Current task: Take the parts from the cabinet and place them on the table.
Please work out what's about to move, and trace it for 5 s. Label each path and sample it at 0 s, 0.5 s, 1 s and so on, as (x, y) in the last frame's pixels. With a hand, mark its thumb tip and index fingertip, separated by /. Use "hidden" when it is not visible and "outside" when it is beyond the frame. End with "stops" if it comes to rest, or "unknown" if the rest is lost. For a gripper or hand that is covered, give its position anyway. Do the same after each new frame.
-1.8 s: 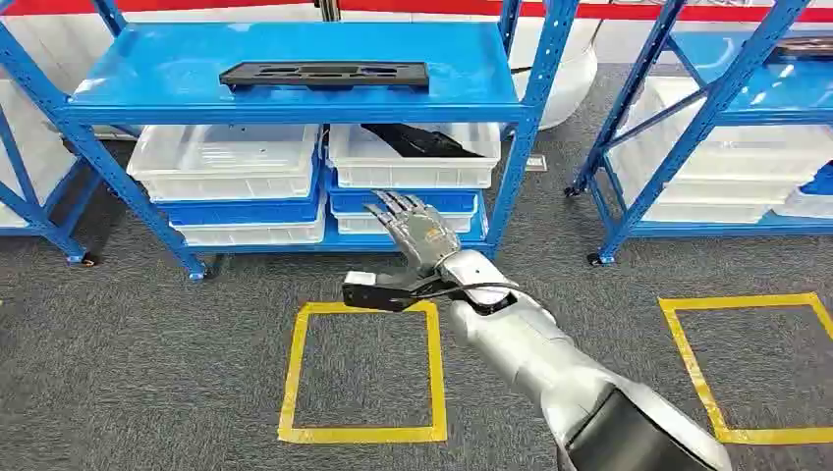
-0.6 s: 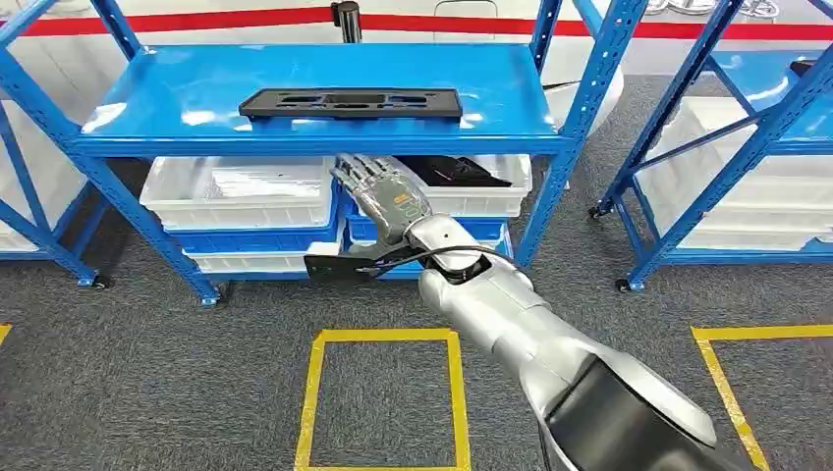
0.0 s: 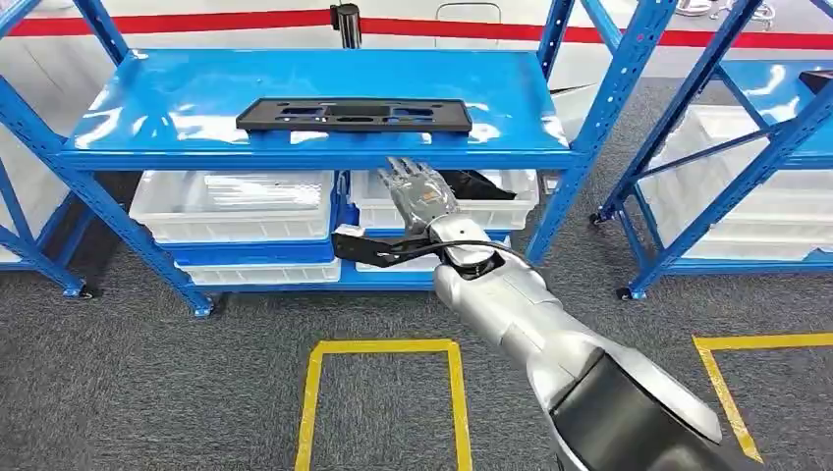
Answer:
black plastic license plate bracket: (354, 116) (350, 133) (352, 148) (346, 161) (341, 178) (332, 197) (317, 215) (295, 197) (259, 124) (249, 46) (274, 65)
five-fingered robot hand: (387, 206)/(379, 169) (399, 204)/(395, 165) (410, 199)/(407, 158) (410, 196)/(407, 156) (406, 202)/(403, 162) (401, 210)/(399, 170) (396, 219)/(394, 178) (391, 216)/(387, 180) (392, 175)/(390, 138) (414, 129)/(417, 86) (439, 149)/(437, 108)

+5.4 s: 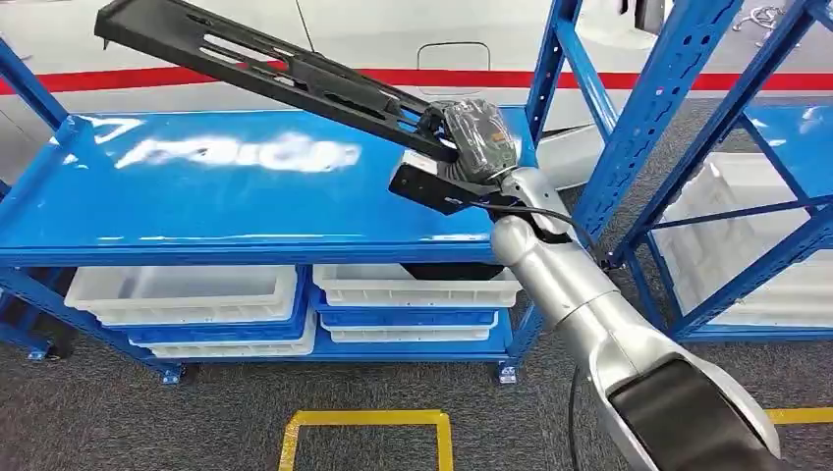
black plastic license plate bracket: (281, 74) (288, 71) (294, 68) (301, 65) (317, 68) (351, 81) (345, 78) (342, 78) (331, 76) stops
five-fingered robot hand: (439, 156)/(431, 115) (443, 155)/(436, 113) (447, 153)/(442, 112) (452, 152)/(448, 111) (462, 155)/(457, 113) (482, 164)/(478, 122) (476, 161)/(471, 120) (476, 164)/(471, 122) (468, 162)/(463, 121) stops

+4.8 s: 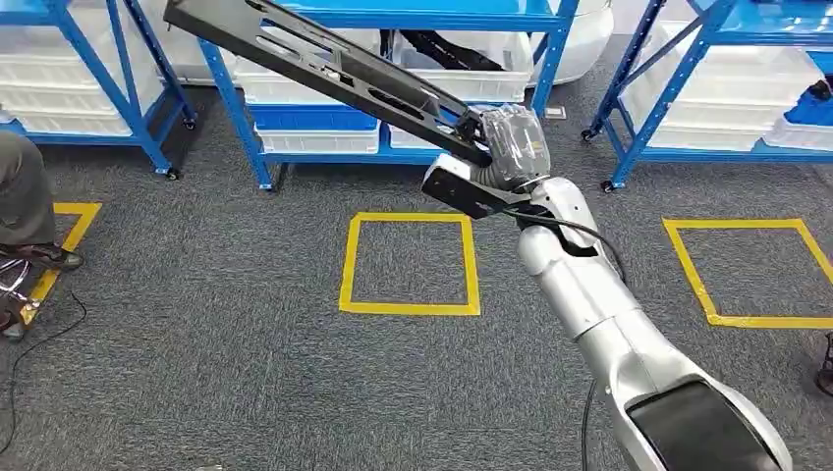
black plastic license plate bracket: (333, 72) (325, 72) (345, 55) (344, 55) (362, 48) (386, 41) (453, 29) (497, 29) (570, 30) (549, 47) (527, 65)
five-fingered robot hand: (474, 157)/(469, 116) (467, 159)/(462, 117) (483, 155)/(479, 115) (485, 157)/(481, 117) (495, 150)/(492, 110) (508, 141)/(505, 102) (549, 113)/(551, 74) (569, 103)/(571, 65) (631, 105)/(633, 70) (633, 120)/(632, 84) (635, 134)/(631, 98)

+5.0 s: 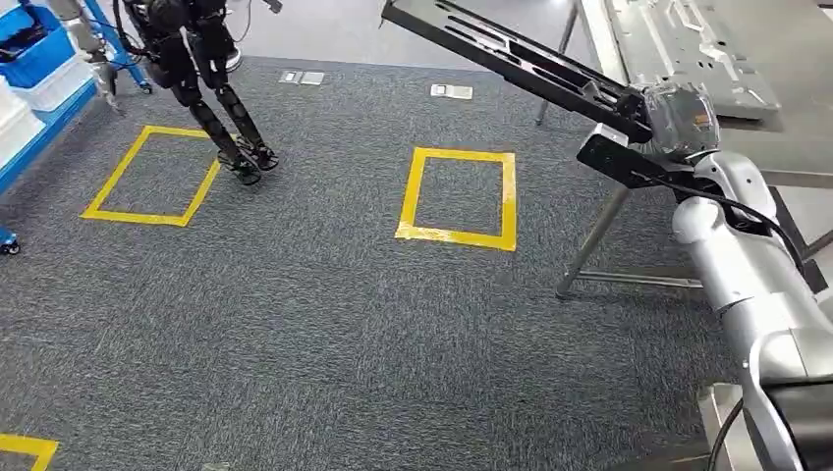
black plastic license plate bracket: (527, 65) (521, 66) (540, 56) (573, 34) (616, 39) (653, 50) (693, 72) (710, 94) (696, 126) (643, 223) (617, 239)
five-fingered robot hand: (635, 134)/(631, 98) (628, 132)/(623, 95) (645, 122)/(642, 85) (673, 111)/(672, 72) (707, 114)/(709, 76) (726, 120)/(729, 84) (753, 136)/(759, 103) (776, 160)/(786, 132) (768, 186)/(774, 159) (747, 157)/(763, 118) (746, 155)/(761, 115)

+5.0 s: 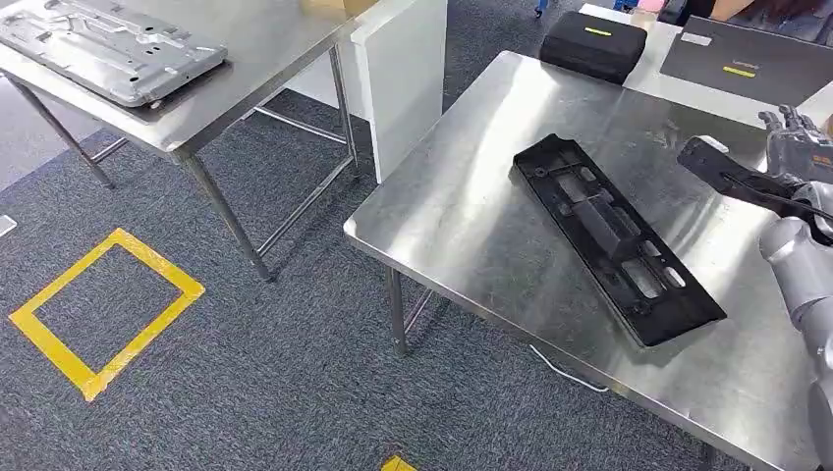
black plastic license plate bracket: (617, 239) (620, 239) (622, 238) (625, 237) (579, 202) (558, 180) (539, 149) (539, 130) (532, 119) (513, 105) (449, 86)
five-fingered robot hand: (746, 155)/(761, 115) (751, 159)/(768, 118) (757, 163)/(774, 122) (763, 167)/(780, 126) (754, 161)/(767, 122) (764, 182)/(784, 150) (753, 236)/(779, 212) (696, 297)/(718, 277) outside outside outside
human hand on the right: outside outside outside outside outside outside outside outside outside (452, 21)/(473, 29) (368, 21)/(378, 30)

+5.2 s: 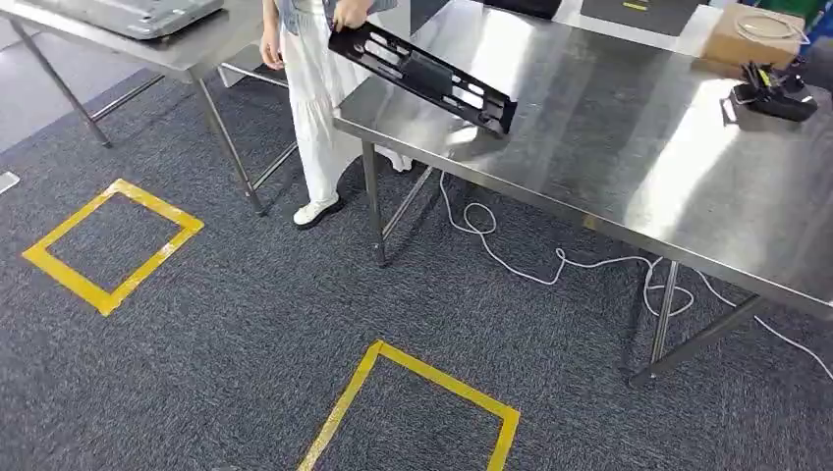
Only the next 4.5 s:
black plastic license plate bracket: (423, 78) (176, 59) hidden hidden hidden hidden hidden hidden hidden hidden
human hand on the left: (279, 61)/(280, 69) (212, 112)/(203, 124) (83, 146)/(73, 155) outside outside outside outside outside outside (234, 140)/(228, 150)
human hand on the right: (335, 21)/(340, 30) outside outside outside outside outside outside outside outside (328, 91)/(333, 98)

